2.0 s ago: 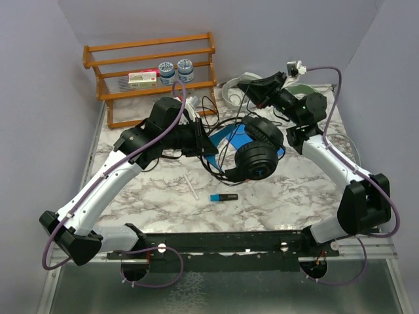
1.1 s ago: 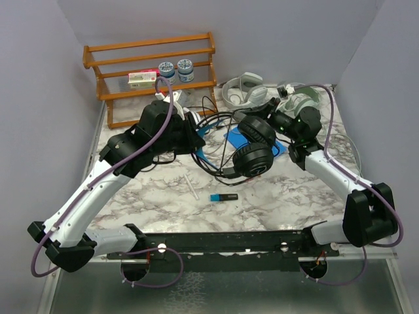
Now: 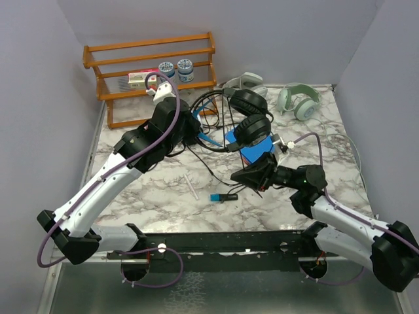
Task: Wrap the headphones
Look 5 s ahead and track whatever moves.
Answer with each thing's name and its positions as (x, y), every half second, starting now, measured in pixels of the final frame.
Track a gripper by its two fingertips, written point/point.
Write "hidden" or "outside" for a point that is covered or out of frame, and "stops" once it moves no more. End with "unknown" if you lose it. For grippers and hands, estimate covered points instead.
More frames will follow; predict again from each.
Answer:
black and blue headphones: (238, 120) (231, 116) (222, 116) (213, 118) (208, 123) (208, 123) (214, 106) (218, 87) (221, 72) stops
robot's left gripper: (196, 123)/(198, 122) (189, 122)/(191, 121) (179, 123)/(181, 122) (169, 127)/(172, 126) (167, 129)/(170, 128) (165, 127)/(167, 127) (169, 110)/(172, 110) (169, 93)/(172, 92) (171, 81)/(174, 79) (169, 80)/(172, 79) (169, 84)/(171, 83)
robot's right gripper: (231, 178)/(231, 176) (222, 187)/(221, 184) (210, 175)/(209, 171) (211, 160)/(210, 154) (227, 152)/(227, 141) (236, 150)/(244, 135) (228, 179)/(240, 161) (215, 165)/(228, 148) (195, 144)/(211, 128) (199, 137)/(216, 118) (207, 116)/(222, 101)

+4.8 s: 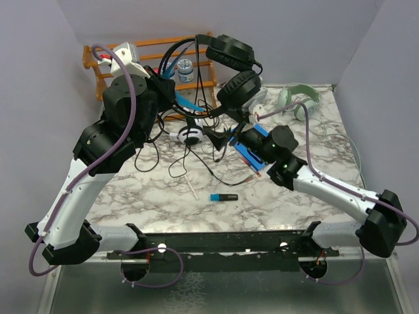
black and blue headphones: (220, 75) (218, 75) (198, 67) (153, 56) (107, 45) (82, 37) (88, 36) (94, 36) (163, 58) (230, 79) (238, 84)
robot's left gripper: (170, 82)/(172, 81) (167, 83)/(170, 82) (162, 75)/(165, 74) (95, 68)/(97, 66) (55, 83)/(56, 80) (55, 78)/(55, 75) (62, 72)/(63, 70) (66, 68)/(67, 65) (114, 75)/(115, 73) (189, 90)/(191, 89) (202, 95)/(204, 94)
robot's right gripper: (204, 126)/(221, 108) (208, 115)/(219, 102) (212, 110)/(213, 110) (257, 137)/(258, 137) (343, 147)/(344, 148) (402, 102)/outside (273, 120)/(299, 109) (243, 140)/(260, 127) (216, 126)/(225, 111) (215, 128)/(223, 112) (205, 121)/(211, 106)

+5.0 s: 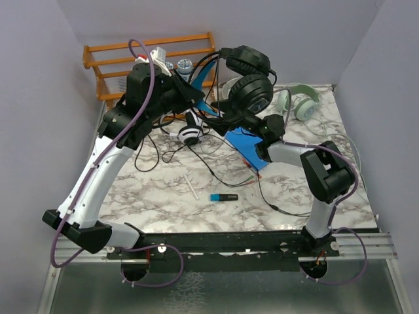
black and blue headphones: (238, 84) (237, 82) (234, 85) (229, 94) (224, 102) (212, 107) (202, 114) (202, 126) (204, 137) (209, 143) (212, 150)
robot's left gripper: (202, 94)/(204, 93) (198, 91)/(200, 90) (193, 92)/(195, 91) (183, 96)/(185, 95) (186, 110)/(188, 109) (174, 113)/(176, 112) (155, 111)/(158, 110) (150, 113)/(152, 113) (167, 124)/(169, 124) (176, 128)/(178, 128) (179, 135)/(181, 136)
robot's right gripper: (204, 120)/(210, 104) (195, 119)/(195, 117) (216, 129)/(216, 129) (206, 164)/(206, 164) (203, 177)/(203, 175) (208, 163)/(208, 159) (206, 143)/(207, 142) (213, 155)/(213, 154) (229, 144)/(230, 143) (237, 136)/(239, 133) (237, 127)/(241, 124)

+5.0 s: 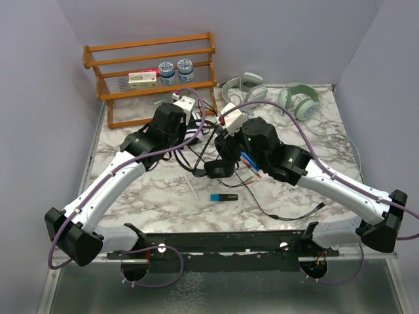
black and blue headphones: (212, 150) (218, 161) (225, 168) (231, 159) (233, 145) (236, 134) (235, 121) (216, 71) (200, 39) (191, 36) (192, 40)
robot's left gripper: (180, 135)/(182, 136) (188, 144)/(190, 145) (194, 150)/(196, 151) (197, 148)/(199, 149) (197, 137)/(199, 137) (201, 132)/(203, 132) (202, 127)/(204, 126) (195, 94)/(197, 93) (157, 47)/(158, 45) (153, 47)/(154, 45) (160, 65)/(161, 63)
robot's right gripper: (237, 127)/(241, 124) (234, 129)/(245, 121) (252, 120)/(270, 113) (254, 137)/(274, 131) (249, 157)/(267, 149) (236, 162)/(246, 150) (227, 146)/(234, 136) (227, 154)/(227, 153) (238, 174)/(239, 173) (288, 149)/(306, 152) (234, 133)/(250, 120)

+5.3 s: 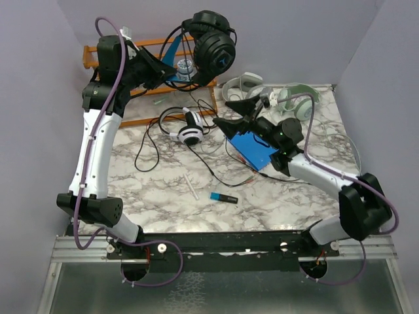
black and blue headphones: (204, 50) (221, 58) (221, 58) (222, 58) (223, 59) (226, 64) (229, 68) (230, 71) (231, 75) (226, 73) (218, 70)
robot's left gripper: (174, 71)/(175, 69) (190, 77)/(191, 76) (190, 77)/(192, 76) (191, 78)/(192, 76) (191, 78)/(193, 76) (193, 81)/(194, 79) (195, 82)/(196, 81) (193, 82)/(195, 81) (196, 83)/(198, 82) (194, 83)/(196, 82) (177, 79)/(179, 78)
robot's right gripper: (214, 118)/(226, 102) (207, 86)/(215, 72) (211, 88)/(220, 74) (224, 86)/(233, 72) (214, 79)/(216, 74) (215, 117)/(215, 116) (211, 143)/(211, 139) (209, 151)/(207, 142) (198, 154)/(195, 143) (193, 158)/(192, 153) (193, 185)/(192, 181)

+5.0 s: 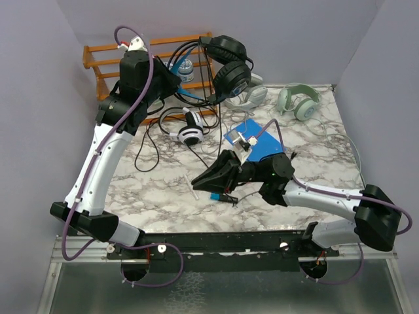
black and blue headphones: (218, 70) (208, 77) (197, 83) (199, 112) (205, 148) (210, 170) (220, 161) (229, 140) (218, 133) (207, 126) (201, 135)
robot's left gripper: (177, 79)/(179, 78) (177, 83)/(179, 82) (155, 87)/(157, 86) (159, 110)/(161, 110) (172, 127)/(174, 128) (183, 143)/(185, 145) (192, 137)/(194, 138) (201, 121)/(203, 121) (184, 101)/(186, 100) (164, 103)/(167, 102) (160, 124)/(163, 124)
robot's right gripper: (193, 185)/(192, 181) (189, 192)/(189, 192) (199, 184)/(199, 183) (214, 149)/(215, 149) (233, 133)/(234, 132) (239, 126)/(240, 125) (231, 142)/(232, 141) (216, 149)/(217, 147) (200, 187)/(200, 185) (201, 158)/(202, 156) (220, 146)/(220, 145)

